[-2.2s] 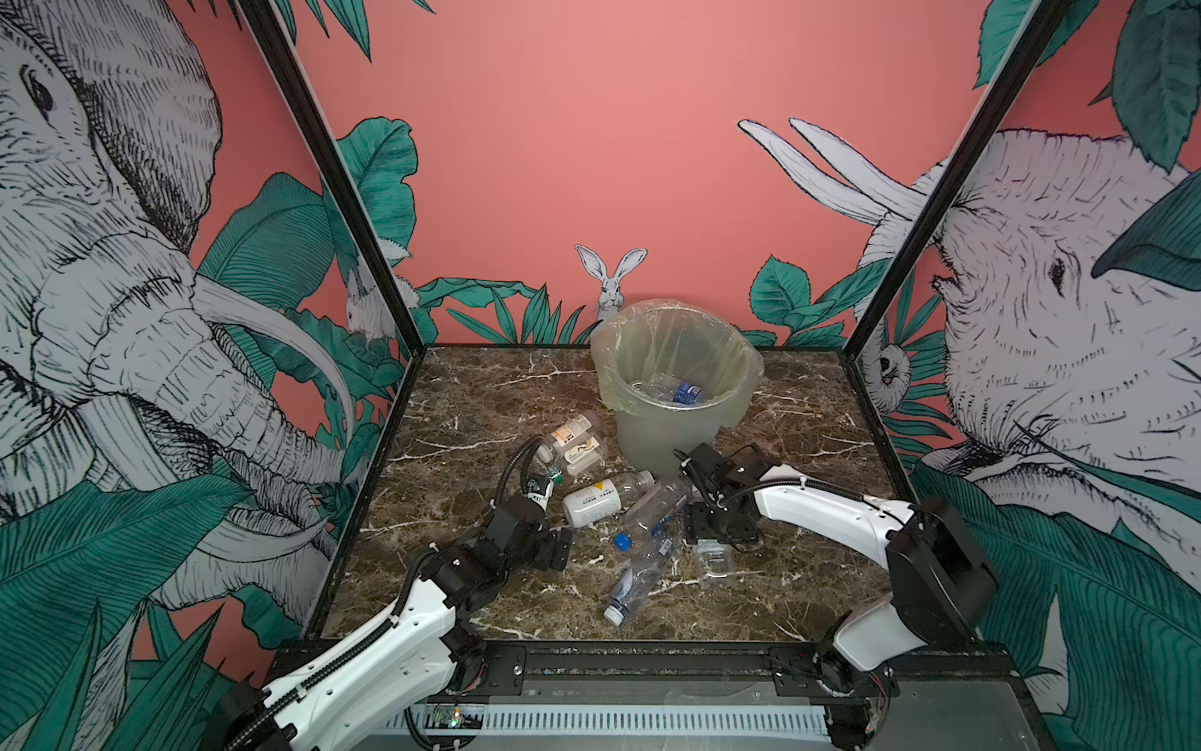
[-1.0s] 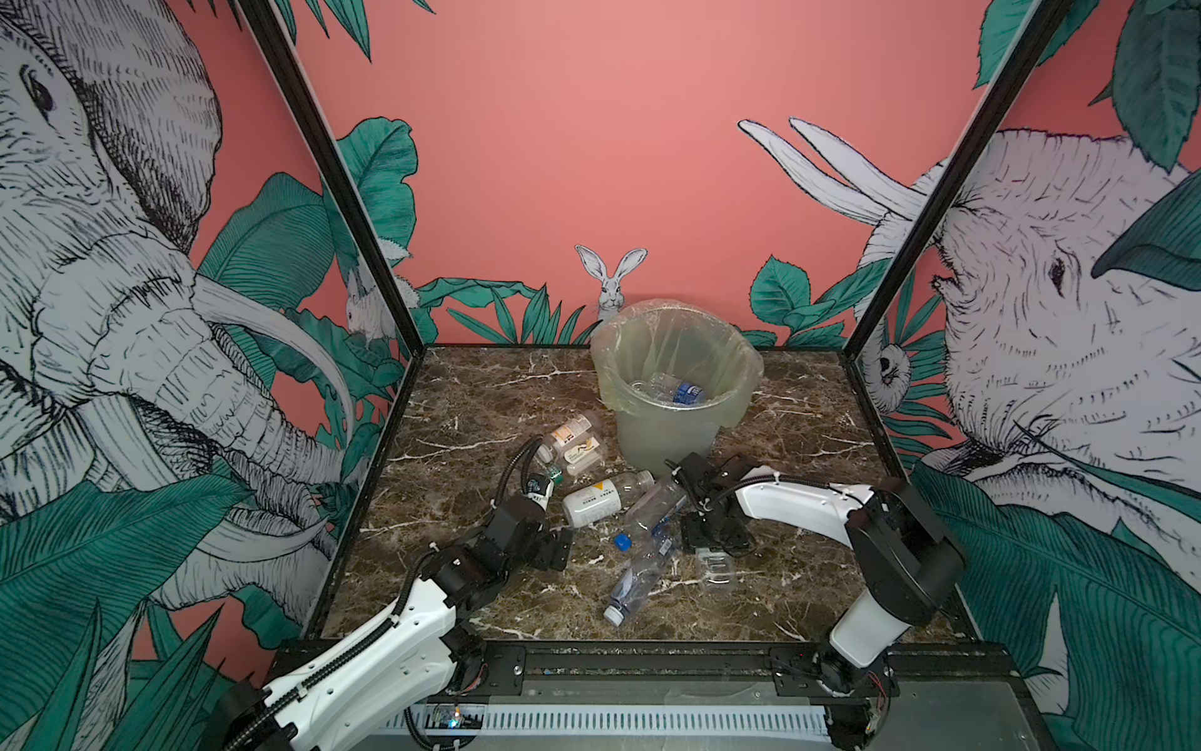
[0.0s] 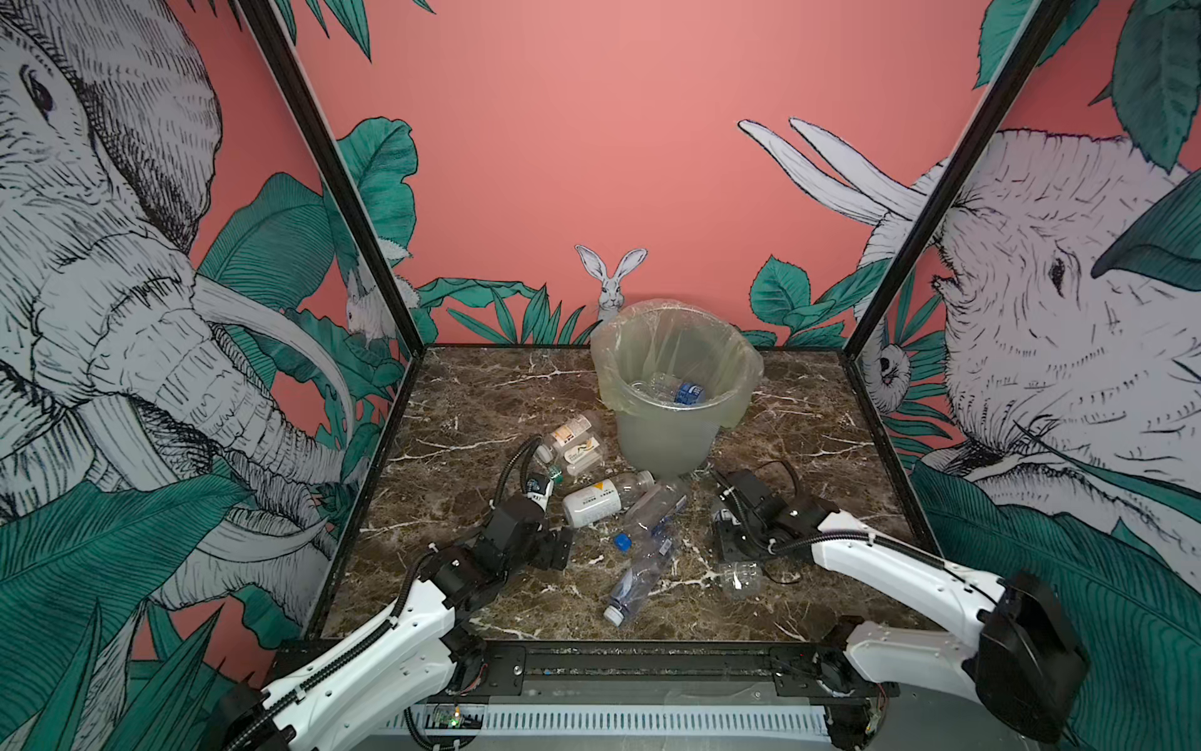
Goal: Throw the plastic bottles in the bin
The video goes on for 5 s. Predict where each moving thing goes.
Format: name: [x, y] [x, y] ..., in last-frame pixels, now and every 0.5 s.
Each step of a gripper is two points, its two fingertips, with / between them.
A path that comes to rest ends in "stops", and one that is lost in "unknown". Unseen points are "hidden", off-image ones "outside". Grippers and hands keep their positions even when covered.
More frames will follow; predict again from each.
clear bottle with white cap: [736, 550] [723, 438] [711, 326] [702, 307] [695, 350] [689, 392] stops
left gripper: [570, 531]/[563, 569] [571, 531]/[564, 569] [572, 531]/[565, 569] [573, 532]/[565, 570] [575, 534]/[566, 571] [576, 535]/[567, 573] [588, 515]/[577, 555] [606, 512]/[593, 551] [632, 532]/[616, 568] [659, 553]/[639, 584] [666, 563]/[646, 592]
right gripper: [717, 559]/[756, 559] [703, 436]/[726, 454] [689, 312]/[695, 348] [696, 311]/[696, 354] [717, 392]/[718, 433] [738, 473]/[739, 513] [741, 507]/[743, 547] [743, 527]/[745, 567] stops

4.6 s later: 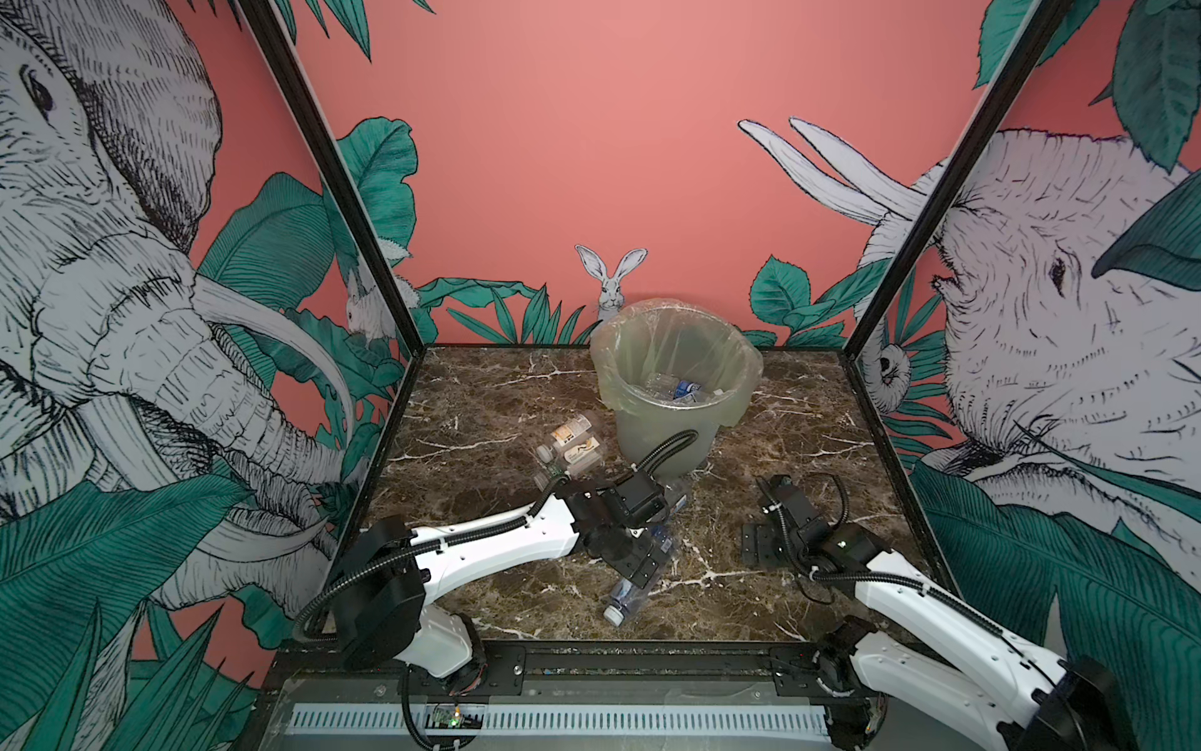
bluish bottle with white cap: [638, 580] [638, 580] [638, 580] [638, 580] [636, 580] [634, 578] [622, 578] [598, 476] [634, 379] [659, 370] [659, 367]
left gripper: [664, 558]/[644, 588] [667, 564]/[646, 593] [669, 570]/[649, 598] [672, 576]/[651, 603] [668, 576]/[647, 603] [666, 575]/[646, 601] [645, 575]/[624, 603] [616, 492]/[593, 547] [666, 357]/[646, 412] [683, 321]/[664, 364] [630, 392]/[612, 440]

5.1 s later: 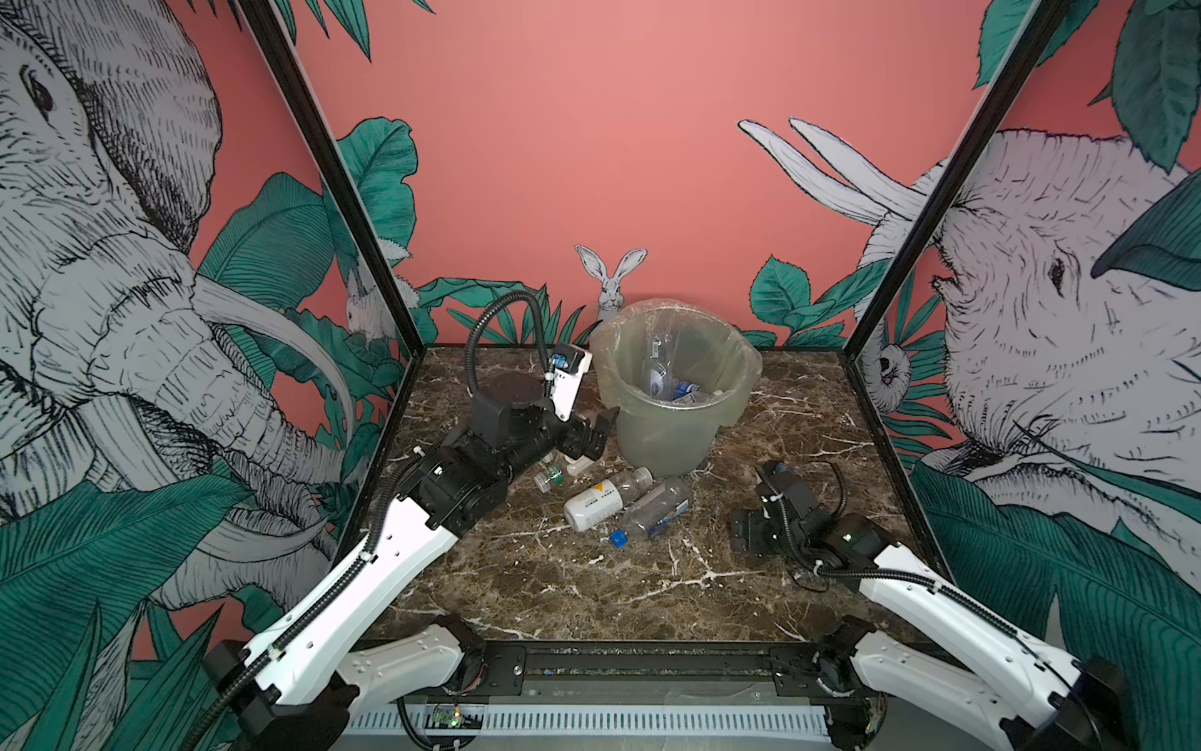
clear bottle with blue cap: [651, 513] [651, 513] [651, 513] [651, 513] [651, 513] [657, 518] [674, 528] stops
left gripper: [616, 411]/[599, 460] [587, 486]/[576, 528] [572, 521]/[565, 561] [568, 531]/[561, 570] stops
right gripper: [732, 513]/[732, 552] [711, 500]/[712, 539] [678, 491]/[681, 530] [648, 487]/[653, 525] [633, 486]/[641, 521] [634, 498]/[655, 526] [654, 519]/[689, 536] [657, 530]/[698, 538] stops

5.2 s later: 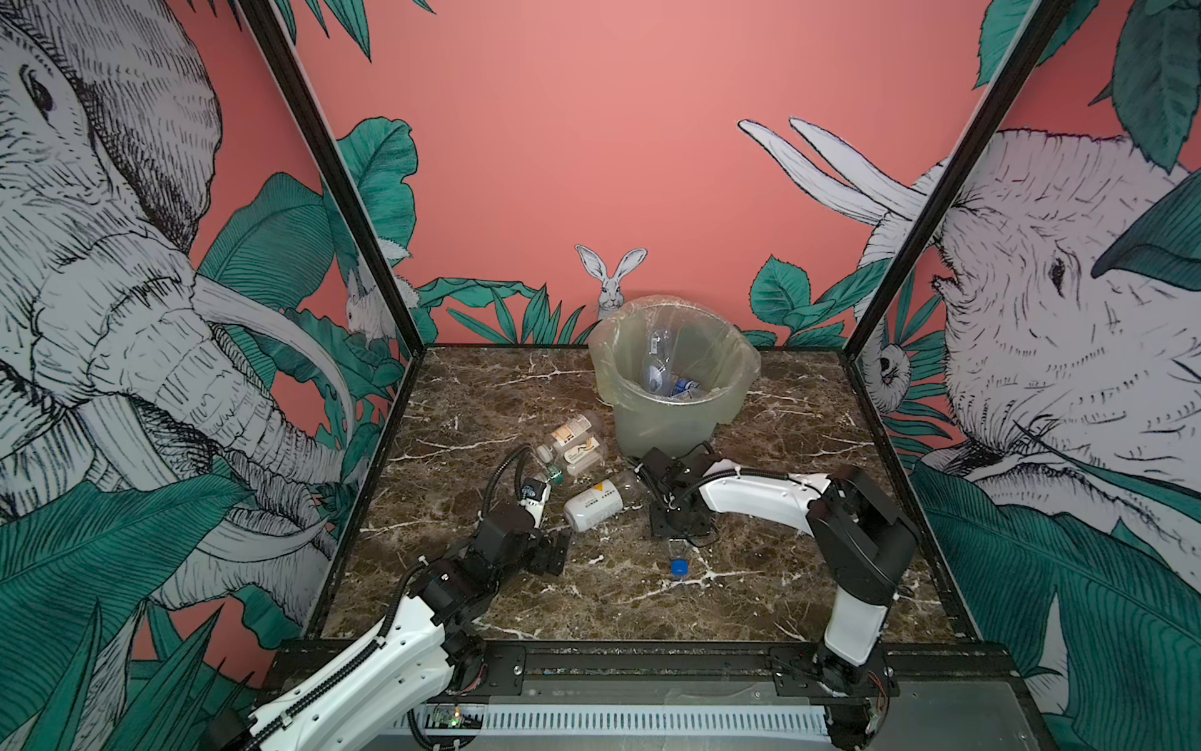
clear bottle with blue cap: [676, 528] [695, 539] [726, 537] [757, 480] [734, 391] [678, 369] [679, 381] stops
left gripper: [569, 535]/[561, 573] [569, 535]/[561, 573] [569, 535]/[561, 573] [569, 535]/[561, 573] [569, 534]/[561, 573] [568, 532]/[560, 572] [567, 532]/[560, 571] [569, 533]/[561, 572] [572, 528]/[565, 565] [595, 502]/[582, 540] [612, 486]/[598, 519]
right gripper: [653, 537]/[691, 537] [674, 547]/[712, 548] [706, 542]/[733, 558] [732, 481]/[744, 525] [711, 369]/[721, 419] [691, 309]/[693, 353] [730, 359]/[732, 404] [734, 442]/[736, 483] [738, 501]/[738, 541] [743, 519]/[744, 558] [745, 526]/[747, 565]

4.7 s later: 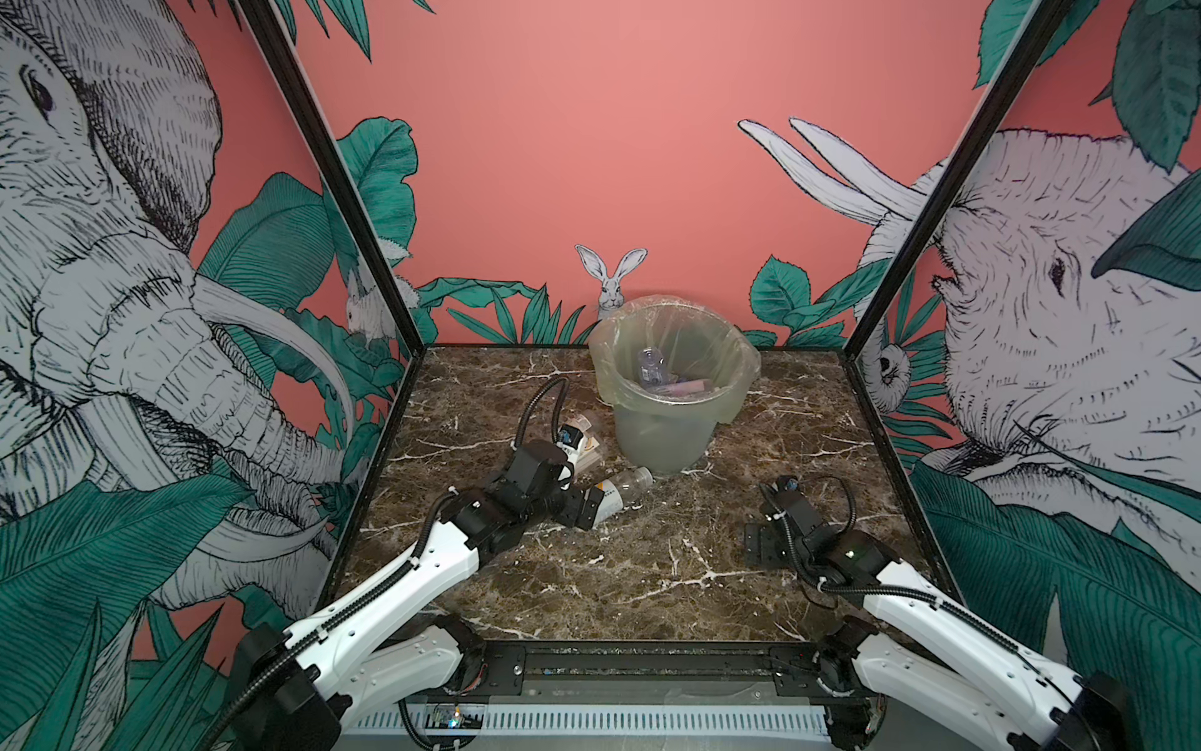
bottle with white and yellow label: [606, 498] [606, 498] [606, 498] [606, 498] [606, 498] [605, 500] [604, 503] [602, 505] [597, 505] [597, 477] [680, 335]
left gripper: [604, 492]/[589, 529] [617, 483]/[604, 513] [625, 488]/[608, 518] [625, 490]/[608, 520] [625, 496]/[608, 522] [622, 501]/[605, 528] [620, 507]/[602, 533] [617, 513]/[599, 539] [599, 528]/[582, 559] [597, 514]/[575, 556] [688, 374]/[668, 416]

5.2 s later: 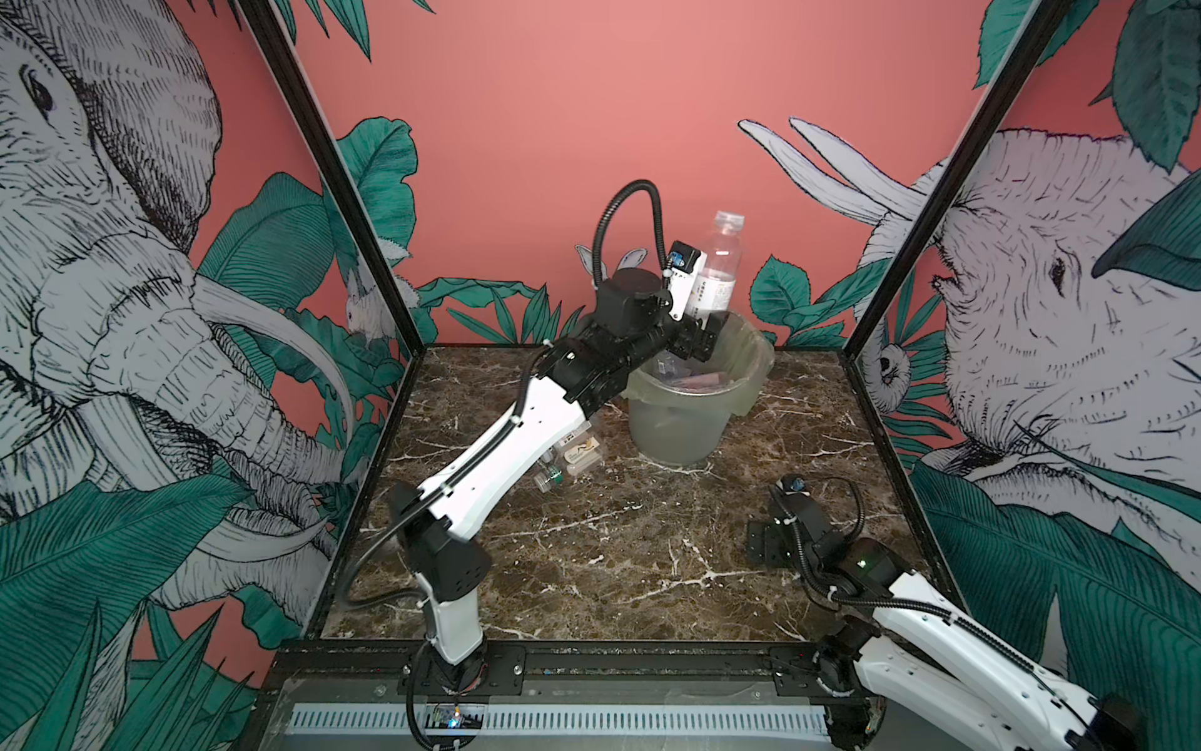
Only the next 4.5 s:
bottle with white and yellow label: [713, 278] [695, 333] [691, 359] stops
bottle with green neck band: [570, 464] [570, 464] [570, 464] [570, 464] [570, 464] [570, 464] [570, 464] [573, 465] [579, 470] [591, 483]
left gripper: [724, 317]/[706, 360] [677, 360]/[660, 404] [623, 407]/[608, 454] [602, 455]/[590, 494] [607, 456]/[596, 489] [610, 447]/[598, 478] [612, 447]/[600, 474] [612, 452]/[599, 477] [614, 455]/[601, 481] [623, 467]/[608, 492]
right gripper: [749, 524]/[749, 563] [746, 525]/[748, 564] [732, 520]/[735, 559] [713, 513]/[717, 552] [713, 515]/[717, 554] [717, 520]/[720, 557] stops

